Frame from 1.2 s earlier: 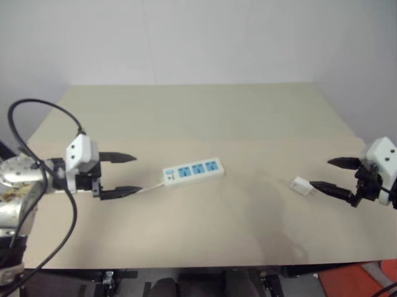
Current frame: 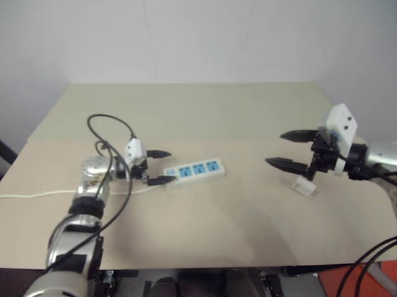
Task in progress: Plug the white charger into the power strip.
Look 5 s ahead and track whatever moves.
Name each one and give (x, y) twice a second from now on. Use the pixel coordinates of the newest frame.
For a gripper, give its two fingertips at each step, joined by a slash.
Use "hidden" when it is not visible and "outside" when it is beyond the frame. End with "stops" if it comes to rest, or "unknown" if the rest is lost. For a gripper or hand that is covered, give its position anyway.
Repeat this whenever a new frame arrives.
white power strip with blue sockets: (194, 172) (194, 172) (194, 172) (194, 174) (214, 189) (223, 195) (223, 196) (223, 197) (223, 199) stops
white charger: (303, 186) (303, 186) (303, 186) (303, 186) (306, 188) (306, 188) (306, 188) (306, 188) (305, 188) (300, 183) (238, 163)
left gripper: (172, 154)/(177, 178) (177, 163)/(184, 185) (177, 165)/(184, 187) (176, 168)/(183, 188) (195, 177)/(199, 201) (202, 183)/(206, 208) (203, 185)/(207, 210) (203, 186)/(207, 211) (202, 188)/(206, 212) stops
right gripper: (279, 136)/(265, 160) (279, 137)/(264, 161) (281, 136)/(266, 160) (284, 135)/(268, 159) (307, 139)/(289, 158) (316, 158)/(300, 175) (307, 170)/(295, 186) (299, 178)/(289, 194) (296, 182)/(289, 192) (290, 176)/(283, 185) (229, 155)/(225, 162)

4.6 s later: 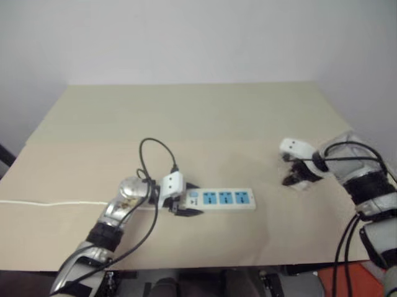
white power strip with blue sockets: (221, 199) (220, 199) (216, 200) (213, 201) stops
white charger: (298, 182) (223, 158) (208, 174) (197, 187) (198, 189) (199, 191) stops
left gripper: (200, 187)/(204, 212) (199, 188)/(203, 213) (195, 189)/(200, 214) (192, 189)/(197, 214) (192, 191)/(197, 215) (192, 192)/(197, 216) (192, 192)/(197, 217) (190, 193)/(195, 217) (189, 193)/(193, 218) (189, 193)/(193, 219) (184, 190)/(187, 219)
right gripper: (288, 174)/(282, 184) (214, 150)/(211, 157) (200, 167)/(197, 175) (189, 181)/(187, 190) (190, 182)/(188, 192) (191, 184)/(189, 194) (193, 186)/(191, 196) (194, 186)/(192, 197) (195, 185)/(194, 199) (202, 181)/(199, 202) (209, 180)/(206, 201)

